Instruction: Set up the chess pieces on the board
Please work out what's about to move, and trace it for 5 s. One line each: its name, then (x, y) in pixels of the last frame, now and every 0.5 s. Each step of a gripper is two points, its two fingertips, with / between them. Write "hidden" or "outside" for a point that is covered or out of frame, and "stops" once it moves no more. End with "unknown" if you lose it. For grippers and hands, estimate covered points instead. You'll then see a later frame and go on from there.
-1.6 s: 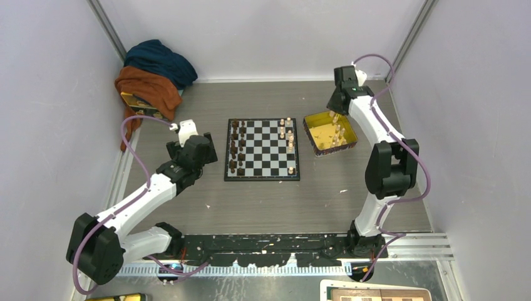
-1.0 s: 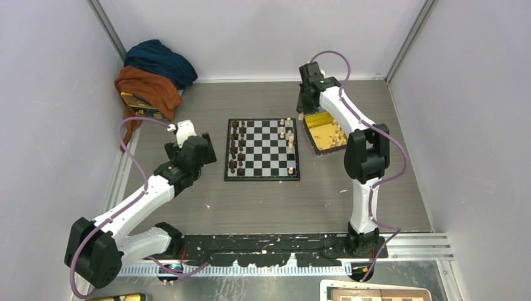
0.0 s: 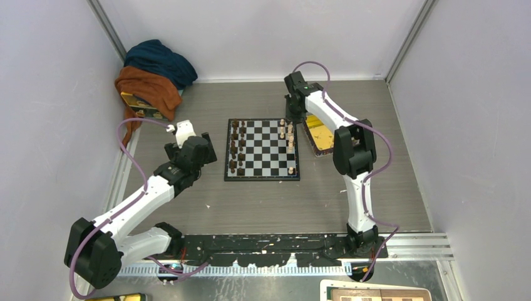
light wooden chess piece: hidden hidden hidden hidden hidden (343, 131) (343, 131) (343, 131) (343, 131) (340, 129) (333, 123)
robot's right gripper: (289, 124)/(291, 124) (287, 125)/(290, 125) (287, 125)/(290, 125) (286, 125)/(291, 125) (295, 110)/(301, 111) (337, 117)/(342, 120) (341, 123)/(346, 126) (341, 126)/(346, 130) (343, 128)/(348, 131) (343, 131)/(345, 132) (343, 130)/(344, 130)

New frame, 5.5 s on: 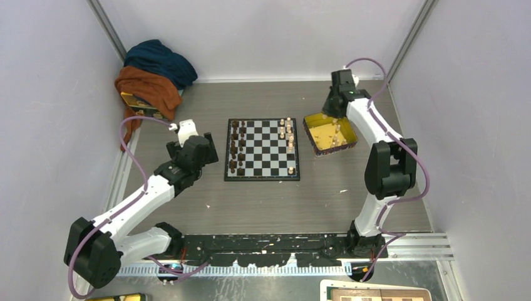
light wooden chess piece: (325, 116) hidden hidden hidden (290, 154) stops
robot's right gripper: (326, 114)/(327, 114) (296, 132)/(298, 132) (293, 152)/(294, 151) (289, 154)/(291, 154) (290, 151)/(291, 151) (290, 152)/(292, 152) (289, 152)/(293, 152) (288, 149)/(292, 148) (305, 128)/(311, 128) (331, 123)/(337, 125) (335, 123)/(340, 125)

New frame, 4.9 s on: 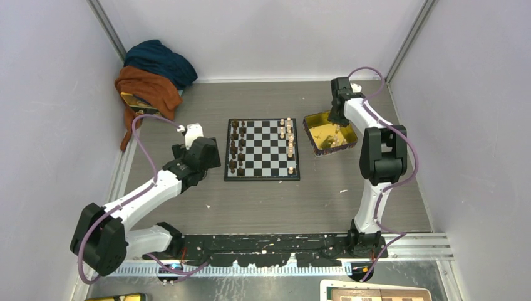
light wooden pawn: (338, 128) (338, 128) (338, 128) (336, 127) (328, 123) (321, 118) hidden hidden hidden hidden (282, 142)
robot's right gripper: (335, 123)/(340, 125) (336, 125)/(341, 127) (337, 125)/(342, 127) (339, 125)/(340, 125) (337, 123)/(339, 124) (321, 115)/(323, 115) (292, 123)/(294, 123) (281, 129)/(283, 129) (280, 136)/(282, 136) (281, 137)/(283, 136) (283, 139)/(284, 139)

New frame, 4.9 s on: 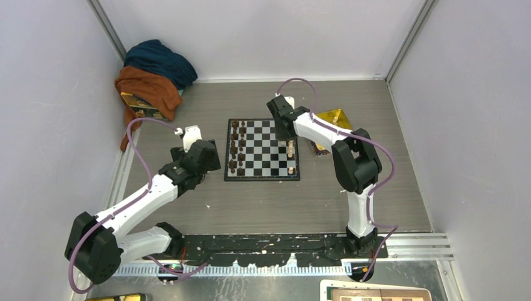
robot's right gripper: (283, 139)/(285, 139) (282, 140)/(284, 140) (281, 140)/(283, 140) (280, 139)/(284, 139) (280, 133)/(285, 133) (315, 109)/(322, 111) (331, 113)/(339, 116) (331, 117)/(339, 120) stops

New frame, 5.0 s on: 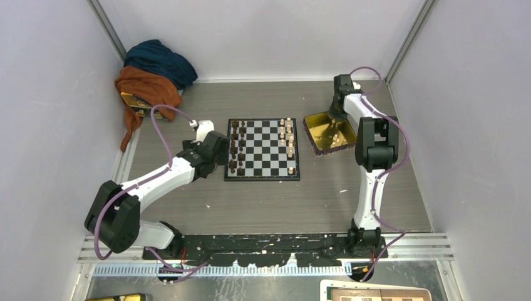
light wooden pawn: (334, 121) (334, 120) hidden hidden hidden hidden hidden (282, 149) stops
robot's right gripper: (334, 119)/(336, 120) (334, 117)/(337, 118) (318, 114)/(321, 114) (285, 126)/(288, 126) (275, 141)/(278, 141) (277, 146)/(279, 146) (281, 147)/(283, 147) stops

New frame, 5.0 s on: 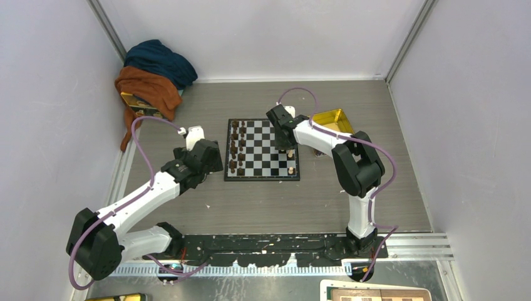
robot's right gripper: (281, 148)/(285, 148) (280, 145)/(285, 144) (291, 124)/(297, 125) (334, 121)/(341, 124) (334, 129)/(341, 133) (333, 132)/(339, 135) (333, 134)/(337, 136) (334, 134)/(336, 135) (327, 121)/(329, 122) (289, 129)/(291, 129) (279, 152)/(281, 152)

